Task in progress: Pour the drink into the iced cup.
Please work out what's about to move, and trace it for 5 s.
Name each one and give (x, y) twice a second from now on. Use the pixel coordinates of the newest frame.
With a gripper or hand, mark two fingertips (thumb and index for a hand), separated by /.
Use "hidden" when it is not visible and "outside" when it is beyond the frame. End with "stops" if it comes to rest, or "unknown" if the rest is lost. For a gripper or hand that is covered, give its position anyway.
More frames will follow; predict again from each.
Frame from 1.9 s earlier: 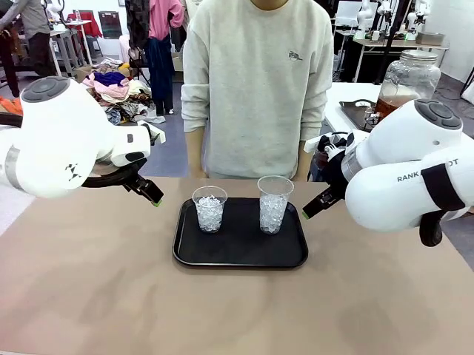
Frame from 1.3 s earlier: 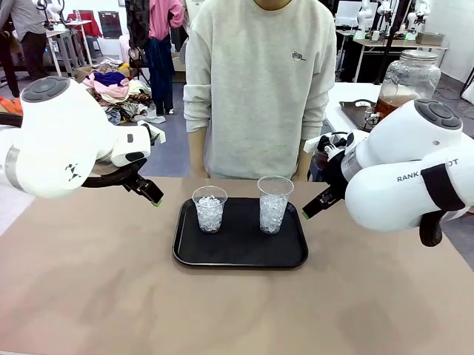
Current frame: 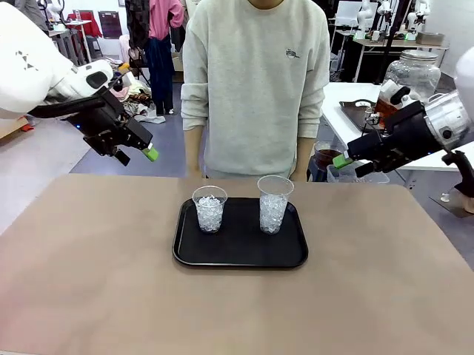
hand on the left: (203, 183)/(197, 192) (203, 183)/(197, 192) (204, 183)/(198, 192) (204, 183)/(198, 192) (207, 182)/(201, 191) (205, 183)/(200, 192) (202, 182)/(196, 191) (193, 178)/(187, 186) (183, 164)/(178, 175) (193, 163)/(191, 180) (203, 163)/(204, 186)
hand on the right: (291, 183)/(295, 192) (290, 183)/(293, 192) (289, 183)/(293, 192) (289, 183)/(293, 192) (288, 183)/(291, 192) (282, 182)/(286, 191) (277, 180)/(281, 190) (276, 180)/(280, 190) (275, 180)/(279, 190) (274, 178)/(278, 187) (273, 176)/(278, 184)
robot's left gripper: (154, 157)/(129, 161) (154, 158)/(129, 162) (156, 144)/(132, 158) (152, 133)/(137, 159) (149, 127)/(142, 158) (158, 121)/(153, 152) stops
robot's right gripper: (356, 174)/(336, 163) (358, 176)/(337, 165) (352, 173)/(337, 149) (358, 171)/(354, 137) (353, 174)/(355, 138) (348, 171)/(351, 135) stops

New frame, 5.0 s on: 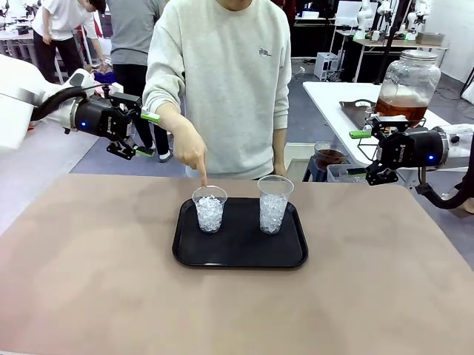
hand on the left: (203, 163)/(204, 186) (207, 163)/(208, 187) (208, 161)/(210, 185) (212, 156)/(210, 181) (213, 153)/(208, 178) (213, 151)/(207, 176) (212, 149)/(207, 174) (212, 150)/(208, 174) (211, 150)/(207, 174) stops
hand on the right: (273, 176)/(278, 184) (278, 177)/(282, 185) (283, 177)/(287, 186) (289, 180)/(293, 189) stops
robot's left gripper: (158, 121)/(153, 152) (158, 121)/(153, 152) (158, 122)/(154, 152) (156, 135)/(156, 153) (155, 141)/(156, 157) (154, 146)/(157, 157) (155, 170)/(159, 164) (159, 179)/(162, 169) (159, 179)/(162, 169) (166, 196)/(167, 181) (169, 203)/(168, 186)

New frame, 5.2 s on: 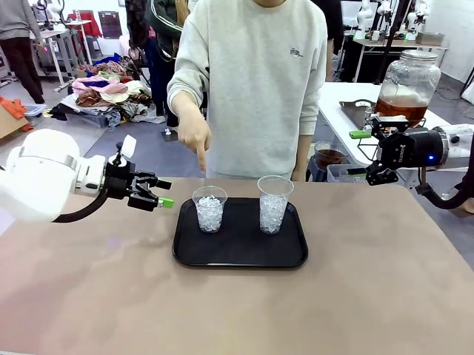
hand on the left: (207, 149)/(204, 172) (210, 150)/(206, 174) (212, 144)/(208, 161) (210, 141)/(205, 148) (202, 160)/(198, 166) (204, 167)/(203, 174) stops
robot's left gripper: (172, 205)/(171, 187) (171, 204)/(171, 187) (176, 207)/(176, 189) (181, 214)/(182, 195) (185, 217)/(188, 199) (189, 219)/(192, 201) (191, 220)/(194, 201) (194, 219)/(196, 201) (200, 218)/(202, 200) (207, 218)/(208, 199) (212, 220)/(213, 202)

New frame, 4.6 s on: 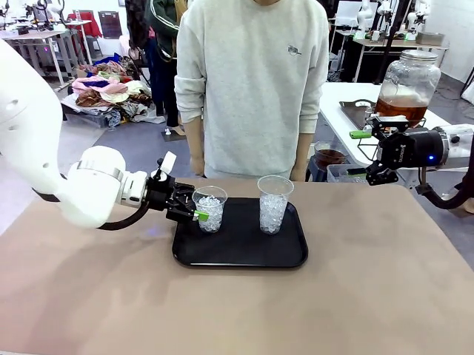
short clear plastic cup with ice: (210, 209) (210, 209) (211, 209) (213, 209) (218, 183) (223, 158) (225, 150) stops
hand on the left: (204, 169)/(201, 176) (204, 170)/(201, 177) (204, 172)/(201, 178) (204, 172)/(201, 179) (204, 173)/(200, 180) (204, 174)/(199, 180) (206, 174)/(201, 179) (220, 154)/(210, 159) (242, 121)/(224, 126) (246, 129)/(225, 129) (243, 137)/(222, 139)
robot's left gripper: (208, 218)/(209, 200) (213, 219)/(214, 201) (217, 219)/(217, 201) (221, 217)/(221, 203) (221, 210)/(221, 196) (229, 167)/(228, 154) (234, 152)/(233, 141) stops

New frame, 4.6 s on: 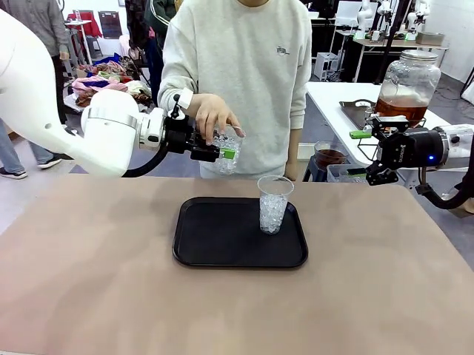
short clear plastic cup with ice: (226, 149) (227, 150) (227, 150) (227, 150) (227, 150) (227, 150) (224, 149) (221, 148) (220, 146) (243, 143) (267, 140)
hand on the left: (244, 136)/(223, 134) (243, 137)/(221, 140) (243, 138)/(221, 142) (244, 137)/(221, 142) (244, 137)/(222, 143) (244, 137)/(223, 143) (240, 135)/(218, 141) (238, 135)/(216, 141) (236, 133)/(214, 139) (260, 131)/(242, 136) (283, 129)/(269, 134)
hand on the right: (284, 177)/(288, 184) (284, 176)/(288, 184) (285, 177)/(289, 185) (291, 178)/(295, 186) (294, 178)/(299, 186) (295, 178)/(299, 186) (294, 178)/(298, 186) (294, 177)/(298, 186) (293, 177)/(298, 185) (297, 166)/(298, 173) (300, 155)/(298, 161)
robot's left gripper: (234, 155)/(233, 144) (234, 155)/(234, 144) (235, 155)/(234, 143) (235, 155)/(234, 143) (234, 156)/(233, 143) (222, 155)/(223, 140) (192, 165)/(193, 150) (163, 178)/(167, 161) (149, 189)/(156, 170) stops

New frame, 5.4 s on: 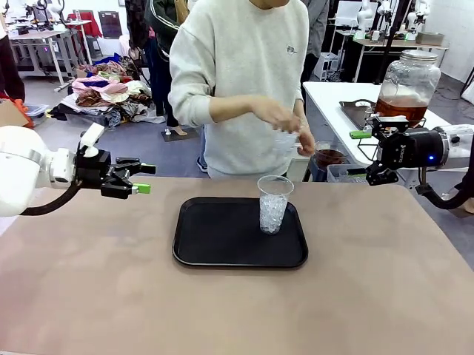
short clear plastic cup with ice: (285, 138) (318, 131) (344, 130) (355, 132) stops
hand on the left: (301, 128)/(291, 132) (336, 119)/(329, 124) (364, 111)/(366, 109) (375, 109)/(381, 101) (376, 109)/(381, 103) (381, 111)/(385, 104) (381, 110)/(385, 104) (381, 109)/(385, 102) (380, 108)/(385, 101) (378, 108)/(383, 100) (375, 107)/(380, 100)
hand on the right: (303, 146)/(298, 152) (319, 130)/(326, 134) (338, 128)/(351, 128) (348, 131)/(362, 129) stops

